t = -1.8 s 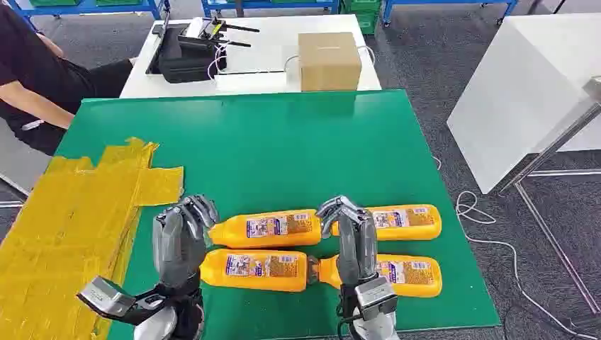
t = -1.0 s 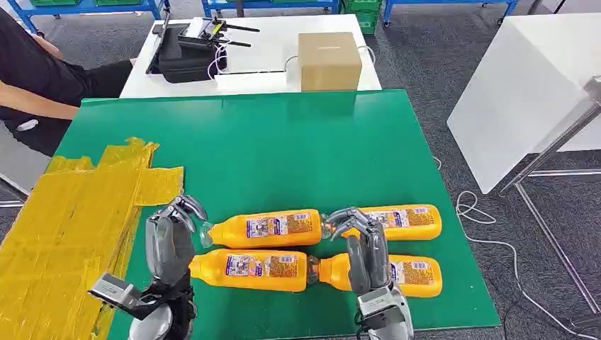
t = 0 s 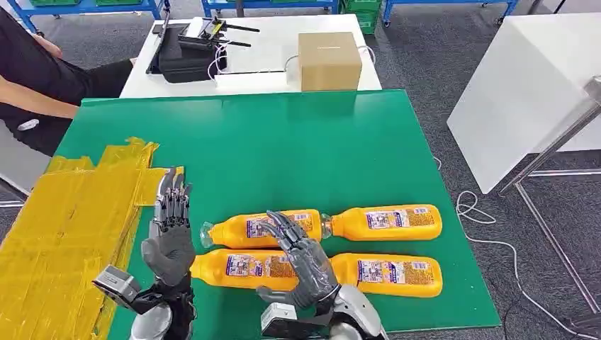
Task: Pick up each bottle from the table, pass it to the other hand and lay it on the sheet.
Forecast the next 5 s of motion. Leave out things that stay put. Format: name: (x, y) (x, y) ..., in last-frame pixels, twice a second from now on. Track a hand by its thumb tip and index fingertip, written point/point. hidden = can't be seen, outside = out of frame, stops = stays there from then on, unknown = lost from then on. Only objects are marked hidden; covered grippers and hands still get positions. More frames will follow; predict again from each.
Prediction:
orange detergent bottle: (247, 270) (246, 269) (246, 267) (243, 267) (239, 268) (233, 266) (233, 266) (227, 262) (222, 260) (223, 252) (234, 232)
orange detergent bottle: (378, 274) (378, 274) (378, 274) (376, 273) (371, 270) (363, 265) (363, 265) (368, 274) stops
left robot hand: (147, 242)/(171, 168) (141, 241)/(166, 172) (133, 240)/(161, 176) (127, 241)/(155, 178) (122, 241)/(152, 178) (126, 236)/(156, 178) (128, 235)/(156, 178) (18, 265)/(21, 239) (2, 298)/(1, 269) (33, 290)/(34, 254) (112, 246)/(111, 205)
right robot hand: (258, 290)/(258, 224) (266, 303)/(257, 243) (272, 309)/(257, 255) (273, 302)/(262, 248) (271, 298)/(263, 243) (266, 291)/(257, 244) (266, 290)/(258, 244) (266, 291)/(260, 247) (264, 290)/(256, 245) (262, 288)/(260, 240) (266, 284)/(277, 226)
human hand on the left: outside outside outside (118, 70)/(130, 75) (131, 78)/(145, 82) (131, 81)/(146, 85) (131, 81)/(146, 85) (131, 77)/(145, 81) stops

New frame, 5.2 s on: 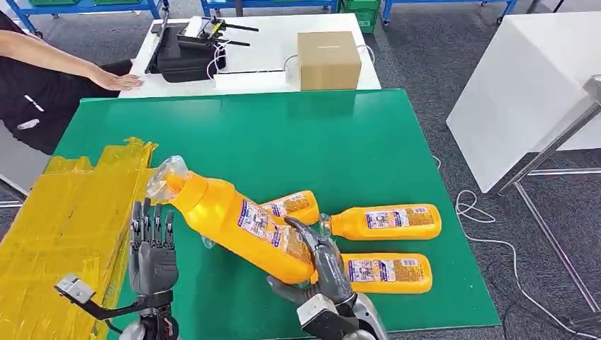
orange detergent bottle: (239, 224) (239, 226) (235, 231) (226, 239) (217, 247) (200, 258) (196, 263) (195, 263) (193, 263) (93, 215) (94, 209)
left robot hand: (144, 243)/(137, 202) (178, 252)/(156, 203) (180, 255)/(159, 207) (185, 258)/(165, 204) (189, 262)/(172, 201) (209, 276)/(197, 209) (209, 279)/(195, 237) (209, 279)/(194, 238) (207, 279)/(192, 238) (129, 221)/(64, 204) (115, 228)/(68, 194)
right robot hand: (269, 279)/(285, 219) (268, 280)/(283, 221) (267, 284)/(278, 225) (261, 290)/(266, 232) (255, 296)/(254, 238) (240, 297)/(231, 246) (238, 299)/(226, 247) (237, 299)/(226, 248) (235, 299)/(225, 248) (282, 246)/(292, 182) (307, 225)/(309, 168)
human hand on the right: outside outside (51, 45)/(56, 49) (52, 48)/(58, 51) (53, 50)/(60, 54) (59, 56)/(67, 60) (73, 62)/(85, 68) (123, 61)/(137, 53) (126, 69)/(135, 62) stops

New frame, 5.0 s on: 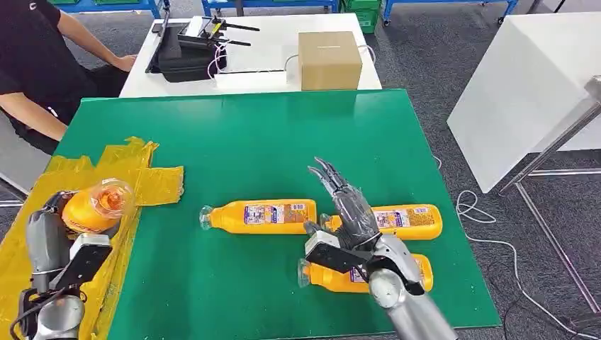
orange detergent bottle: (94, 209) (119, 210) (137, 208) (144, 204) stops
orange detergent bottle: (261, 217) (261, 217) (261, 217) (262, 217) (263, 216) (268, 218) (264, 213) (247, 198) (232, 191) (210, 202) (184, 221)
left robot hand: (115, 228)/(68, 194) (135, 225)/(113, 191) (149, 220)/(148, 185) (160, 214)/(165, 178) (169, 208)/(176, 172) (151, 198)/(166, 160) (144, 202)/(156, 160) (151, 225)/(146, 176) (177, 235)/(156, 191) (185, 239)/(160, 194) (173, 244)/(150, 191)
right robot hand: (307, 225)/(309, 168) (305, 217)/(306, 162) (288, 219)/(285, 170) (272, 228)/(269, 185) (263, 239)/(265, 200) (272, 239)/(276, 201) (276, 236)/(278, 195) (273, 226)/(268, 177) (264, 221)/(257, 169) (244, 233)/(237, 180) (221, 253)/(212, 199)
human hand on the left: outside outside (123, 33)/(136, 39) (133, 28)/(146, 33) (150, 21)/(163, 23) (157, 22)/(173, 24) (162, 22)/(180, 24) (162, 20)/(183, 22) (157, 19)/(174, 20) (154, 18)/(166, 19) (153, 17)/(165, 18)

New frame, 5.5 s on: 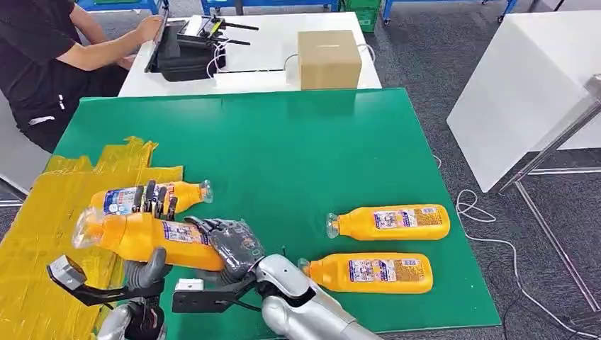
orange detergent bottle: (157, 239) (155, 242) (155, 242) (164, 231) (113, 258) (119, 265) (143, 262) (153, 241) stops
left robot hand: (161, 250)/(140, 187) (160, 252)/(143, 204) (161, 252)/(141, 212) (186, 239)/(152, 201) (143, 273)/(142, 229) (151, 284)/(153, 237) (176, 286)/(169, 232) (175, 286)/(166, 232) (160, 288)/(147, 233) (155, 282)/(135, 224) (151, 276)/(123, 215)
right robot hand: (197, 273)/(186, 219) (196, 275)/(184, 222) (197, 275)/(185, 222) (202, 292)/(182, 222) (278, 276)/(271, 208) (318, 265)/(308, 203) (362, 258)/(342, 203) (387, 255)/(370, 200) (396, 324)/(368, 255) (386, 313)/(360, 251) (377, 301)/(351, 247)

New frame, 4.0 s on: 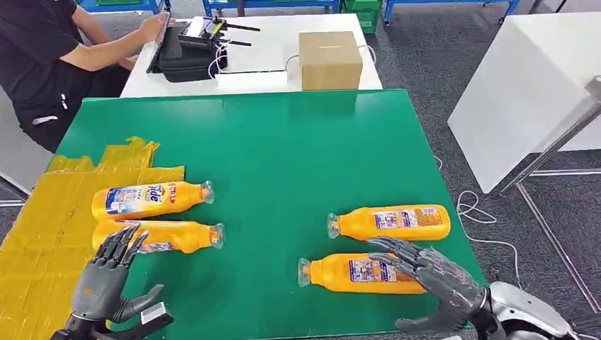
orange detergent bottle: (148, 202) (148, 202) (148, 202) (148, 202) (148, 202) (148, 202) (148, 202) (148, 202) (147, 199) (137, 171) (113, 80)
orange detergent bottle: (155, 238) (155, 238) (155, 238) (155, 238) (155, 238) (155, 238) (155, 238) (155, 238) (154, 240) (151, 246) (147, 254)
orange detergent bottle: (369, 273) (369, 273) (369, 273) (367, 269) (365, 268) (330, 252) (306, 220) (287, 203) (250, 210) (183, 232) (170, 242)
left robot hand: (160, 288)/(147, 233) (155, 282)/(135, 224) (151, 276)/(123, 215) (151, 270)/(122, 209) (128, 255)/(120, 194) (114, 264)/(109, 198) (157, 261)/(130, 196) (182, 258)/(151, 194) (186, 257)/(158, 193) (183, 258)/(163, 193) (183, 264)/(162, 198)
right robot hand: (396, 324)/(368, 255) (386, 313)/(360, 251) (377, 301)/(351, 247) (368, 292)/(344, 245) (364, 291)/(343, 245) (329, 280)/(322, 226) (305, 252)/(307, 197) (288, 236)/(292, 181) (259, 244)/(257, 188) (205, 268)/(192, 208) (191, 276)/(180, 218)
human hand on the left: (155, 17)/(168, 14) (155, 18)/(169, 15) (156, 19)/(170, 17) (157, 20)/(178, 22) (155, 19)/(171, 18) (148, 20)/(160, 25) outside (80, 74)/(88, 85) (103, 136)/(107, 152) (122, 152)/(119, 180) (120, 107)/(136, 118)
human hand on the right: (128, 69)/(137, 63) (128, 70)/(138, 63) (129, 70)/(138, 64) (129, 71)/(138, 65) (127, 71)/(137, 65) (129, 70)/(138, 63) (131, 68)/(141, 57) (124, 65)/(136, 56) (106, 70)/(119, 61) (101, 73)/(115, 66) outside

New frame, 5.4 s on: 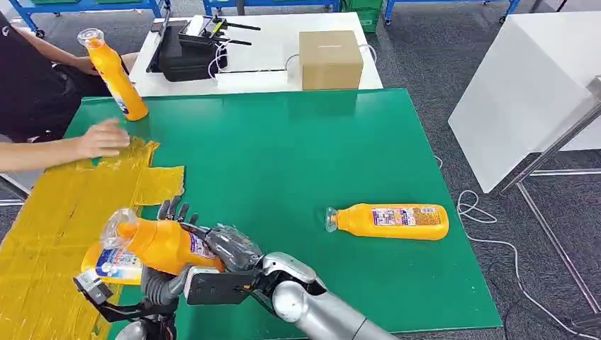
orange detergent bottle: (143, 265) (88, 214) (54, 161) (52, 107) (72, 83) (78, 82) (78, 82) (78, 82) (78, 82) stops
orange detergent bottle: (172, 247) (172, 248) (174, 248) (176, 249) (177, 247) (173, 246) (158, 239) (120, 219) (95, 225) (113, 231) (121, 220)
left robot hand: (189, 267)/(166, 202) (191, 267)/(171, 213) (194, 266)/(175, 220) (198, 265)/(178, 220) (200, 263)/(177, 218) (195, 257)/(169, 216) (185, 243)/(150, 209) (153, 221)/(109, 198) (137, 231)/(118, 192) (148, 242)/(138, 202) (161, 238)/(141, 196)
right robot hand: (188, 280)/(180, 224) (188, 280)/(182, 226) (189, 281)/(184, 227) (191, 283)/(188, 227) (187, 296)/(191, 226) (193, 281)/(183, 226) (192, 291)/(177, 230) (192, 295)/(180, 245) (216, 287)/(199, 236) (258, 258)/(241, 209) (280, 244)/(265, 195)
human hand on the left: (117, 120)/(130, 137) (60, 147)/(60, 165) (33, 151)/(32, 168) (54, 120)/(68, 134) (75, 103)/(95, 118) (77, 102)/(94, 118) (77, 101)/(92, 117) (72, 98)/(86, 114) (57, 93)/(73, 104) (69, 94)/(81, 113) (71, 95)/(84, 113)

